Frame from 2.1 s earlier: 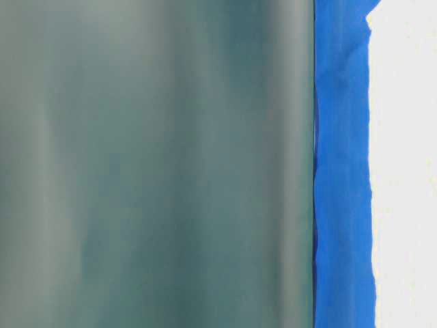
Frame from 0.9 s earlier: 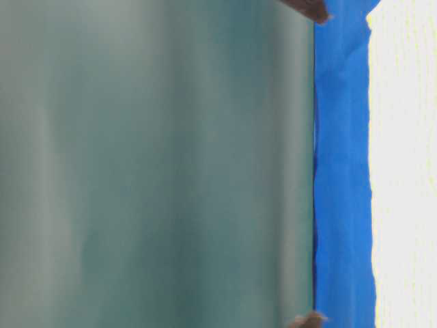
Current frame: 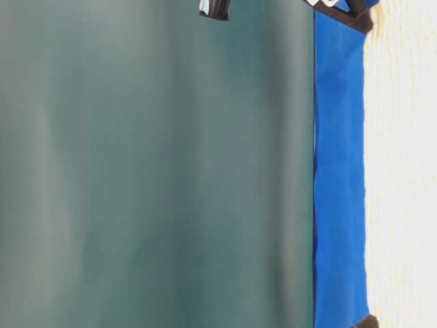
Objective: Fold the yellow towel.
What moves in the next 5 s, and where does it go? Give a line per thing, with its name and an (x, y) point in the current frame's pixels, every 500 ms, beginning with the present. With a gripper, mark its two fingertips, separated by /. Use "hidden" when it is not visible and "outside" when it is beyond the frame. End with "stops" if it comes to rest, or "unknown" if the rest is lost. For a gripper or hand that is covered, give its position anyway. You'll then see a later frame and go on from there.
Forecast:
yellow checked towel: (403, 164) (397, 164) (389, 164) (410, 164) (431, 164) (432, 164) (432, 164) (432, 164) (432, 164) (431, 163) (426, 158)
left gripper: (376, 317)/(372, 316) (363, 321)/(359, 320) (342, 319)/(338, 317) outside outside outside outside outside outside outside outside
right gripper: (371, 28)/(367, 32) (357, 28)/(353, 33) (338, 25)/(333, 29) outside outside outside outside outside outside outside outside

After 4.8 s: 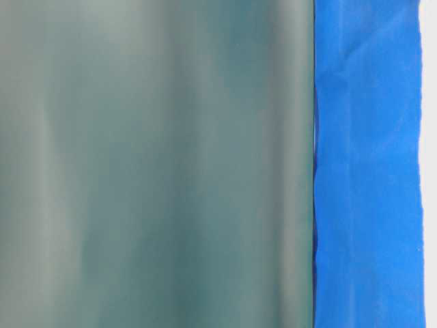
yellow checked towel: (429, 161) (420, 154) (391, 160) (370, 165) (346, 164) (352, 86) (361, 64) (369, 61) (377, 70) (383, 125) (383, 158)
left gripper: outside outside outside outside (272, 206)/(262, 200) (289, 56)/(279, 49) (318, 13)/(307, 8) (348, 6)/(337, 4) (378, 21)/(367, 20) (409, 126)/(396, 119) (431, 172)/(400, 162)
right gripper: outside outside outside (292, 25)/(287, 29) (272, 71)/(268, 75) (269, 108)/(265, 112) (272, 117)/(269, 121) (277, 120)/(273, 124) (280, 131)/(277, 135) (283, 170)/(279, 174) (284, 187)/(280, 193)

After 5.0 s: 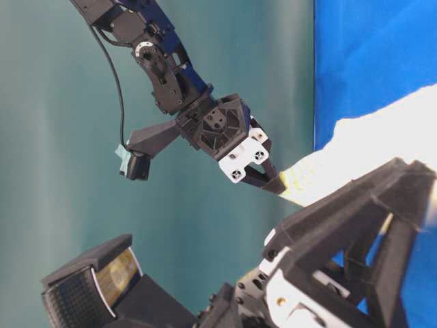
yellow checked towel: (382, 157) (389, 172) (389, 172) (389, 172) (389, 172) (389, 172) (387, 170) (382, 168) (377, 166) (381, 165) (394, 163)
left gripper: (433, 169)/(401, 161) (375, 250)/(342, 225) (260, 267)/(249, 258) (256, 263)/(248, 257) (293, 227)/(286, 223) (337, 206)/(332, 204) (342, 214)/(338, 211) (330, 213)/(327, 210) (318, 212)/(314, 209) (326, 218)/(320, 214) (360, 233)/(351, 228)
right gripper: (285, 187)/(281, 193) (268, 182)/(263, 186) (238, 103)/(230, 107) (247, 89)/(239, 94) (296, 117)/(290, 121) (342, 130)/(337, 135) (343, 128)/(340, 133) (329, 125)/(325, 130) (314, 123)/(309, 127) (333, 112)/(328, 117) (368, 94)/(361, 101)

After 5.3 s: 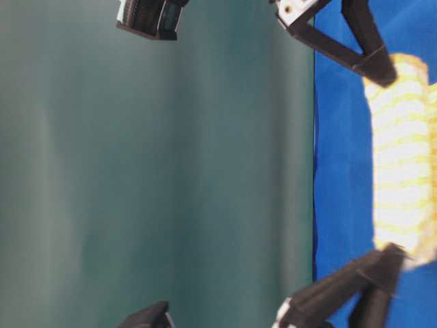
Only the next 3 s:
left gripper: (404, 252)/(393, 245) (428, 260)/(425, 255) (436, 260)/(436, 253) (415, 271)/(390, 250) (303, 318)/(291, 311) outside outside
right gripper: (395, 78)/(386, 85) (425, 82)/(423, 88) (436, 77)/(436, 83) (434, 82)/(412, 82) (289, 20)/(273, 24) outside outside

